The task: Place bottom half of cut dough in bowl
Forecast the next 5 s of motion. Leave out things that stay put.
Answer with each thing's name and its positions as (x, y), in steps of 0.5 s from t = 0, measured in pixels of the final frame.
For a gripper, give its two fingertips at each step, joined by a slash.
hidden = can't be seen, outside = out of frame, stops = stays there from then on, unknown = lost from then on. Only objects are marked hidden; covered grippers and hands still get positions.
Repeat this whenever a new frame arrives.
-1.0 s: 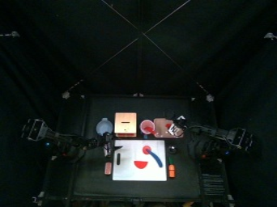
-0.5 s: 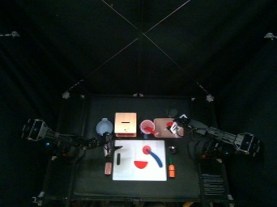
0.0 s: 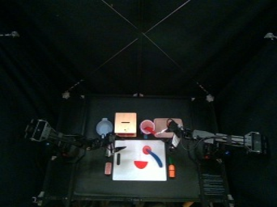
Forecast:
robot's left gripper: (123, 140)/(124, 149) (132, 146)/(132, 156) (137, 151)/(136, 162) (138, 150)/(137, 160) (142, 155)/(140, 165) (140, 161)/(138, 172) (140, 162)/(138, 172) (141, 162)/(138, 172) (142, 160)/(139, 169) stops
robot's right gripper: (163, 139)/(166, 131) (158, 147)/(159, 138) (158, 148)/(159, 139) (158, 148)/(159, 139) (158, 148)/(159, 139) (159, 149)/(159, 139) (159, 149)/(160, 139) (159, 150)/(160, 140) stops

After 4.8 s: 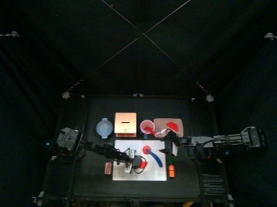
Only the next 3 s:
red dough half circle: (141, 165) (144, 161) (130, 142) (116, 127) (110, 126) (107, 125) (107, 127)
robot's left gripper: (141, 160)/(139, 169) (143, 157)/(141, 166) (131, 141)/(130, 150) (114, 127)/(116, 135) (107, 122)/(111, 127) (104, 124)/(109, 129) (108, 124)/(112, 131)

